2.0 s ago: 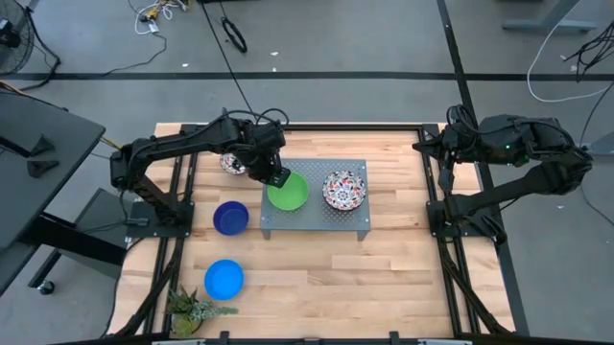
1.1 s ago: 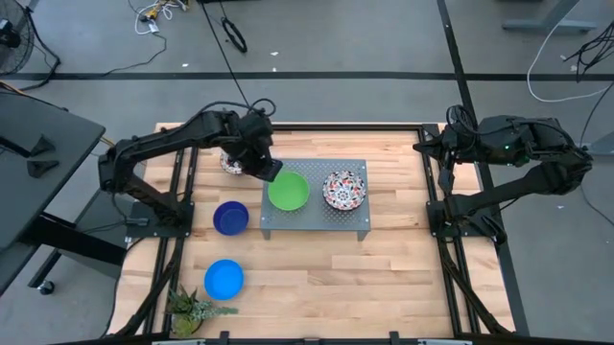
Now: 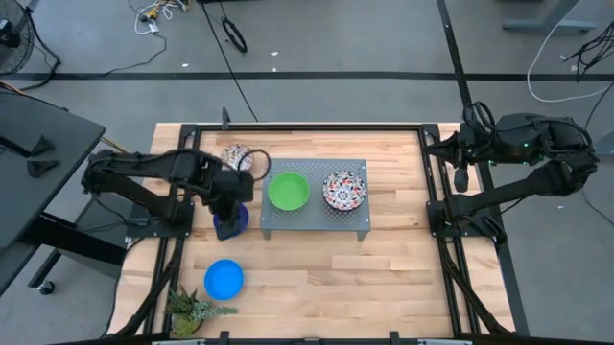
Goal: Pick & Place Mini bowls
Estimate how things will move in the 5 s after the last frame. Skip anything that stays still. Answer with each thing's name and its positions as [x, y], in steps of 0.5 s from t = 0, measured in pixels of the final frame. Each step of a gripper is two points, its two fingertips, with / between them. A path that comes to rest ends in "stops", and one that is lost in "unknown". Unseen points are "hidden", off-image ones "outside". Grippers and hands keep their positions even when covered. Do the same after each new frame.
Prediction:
robot's left gripper: [237, 216]/[238, 224] [231, 221]/[232, 230] [228, 215]/[230, 230] [232, 221]/[234, 235] [229, 229]/[230, 243] [230, 228]/[232, 241] [230, 230]/[231, 243] [227, 230]/[229, 242] [230, 232]/[231, 241] [231, 235]/[231, 238] [230, 238]/[230, 239]

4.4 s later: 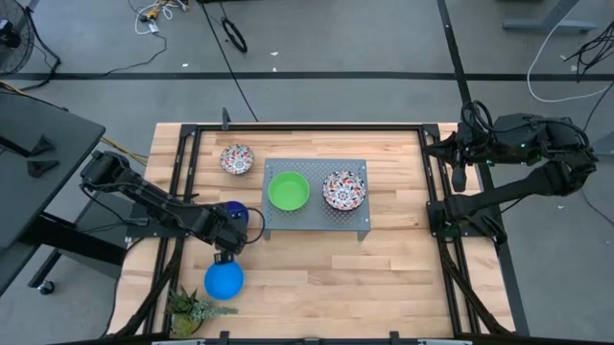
dark blue bowl: [231, 218] [232, 219] [232, 220] [232, 213] [238, 196] [249, 183] [262, 174] [272, 177] [282, 179] [292, 181] [289, 184]
robot's left gripper: [231, 234]/[231, 238] [230, 238]/[230, 239] [231, 239]/[231, 239] [231, 231]/[231, 231] [236, 218]/[236, 218] [254, 194]/[254, 194] [261, 192]/[261, 192] [266, 195]/[266, 195] [277, 195]/[277, 196] [285, 199]/[285, 199] [282, 200]/[282, 200]
robot's right gripper: [421, 150]/[421, 150] [421, 150]/[421, 150] [421, 150]/[421, 150] [421, 150]/[421, 150] [421, 150]/[421, 150] [422, 150]/[422, 150] [433, 156]/[433, 156] [443, 158]/[443, 158] stops

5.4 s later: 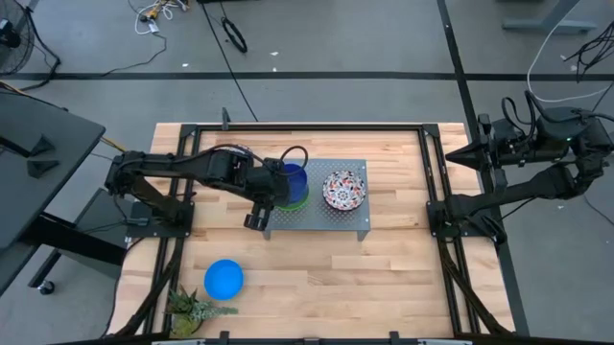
robot's left gripper: [281, 200]/[280, 201] [281, 197]/[280, 200] [282, 193]/[280, 201] [283, 195]/[281, 206] [287, 183]/[287, 184] [283, 187]/[283, 187] [278, 187]/[278, 187] [301, 183]/[301, 183] [306, 190]/[306, 190] [305, 198]/[305, 198] [307, 193]/[307, 193]

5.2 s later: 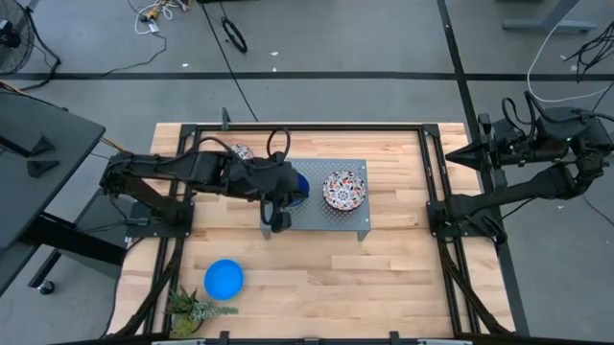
robot's left gripper: [307, 195]/[307, 195] [312, 195]/[312, 195] [315, 193]/[315, 193] [319, 191]/[319, 191] [311, 191]/[311, 191] [300, 184]/[300, 184] [291, 186]/[291, 186] [285, 188]/[285, 188] [282, 193]/[282, 193] [279, 196]/[279, 196] [276, 199]/[276, 199]

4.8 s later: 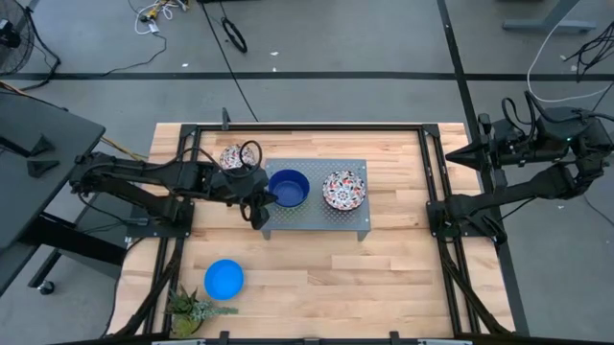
robot's left gripper: [277, 198]/[277, 198] [277, 199]/[277, 199] [283, 199]/[283, 199] [283, 202]/[283, 202] [280, 195]/[280, 195] [260, 185]/[260, 185] [253, 174]/[253, 174] [251, 174]/[251, 174] [252, 207]/[252, 207] [234, 249]/[234, 249] [220, 261]/[221, 262]

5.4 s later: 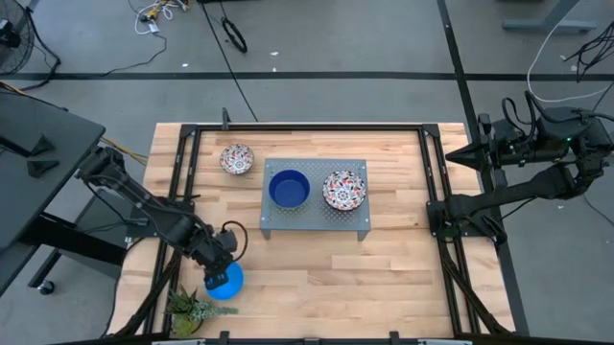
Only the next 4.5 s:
light blue bowl: [224, 280] [224, 280] [224, 280] [224, 280] [225, 280] [230, 283] [234, 289] [238, 291] [252, 266] [264, 244]
robot's left gripper: [219, 261]/[222, 271] [220, 260]/[224, 272] [224, 256]/[227, 267] [226, 256]/[228, 265] [226, 260]/[227, 263] [226, 264]/[226, 264] [226, 268]/[226, 268] [234, 272]/[234, 272] [247, 248]/[247, 248] [261, 210]/[261, 210]

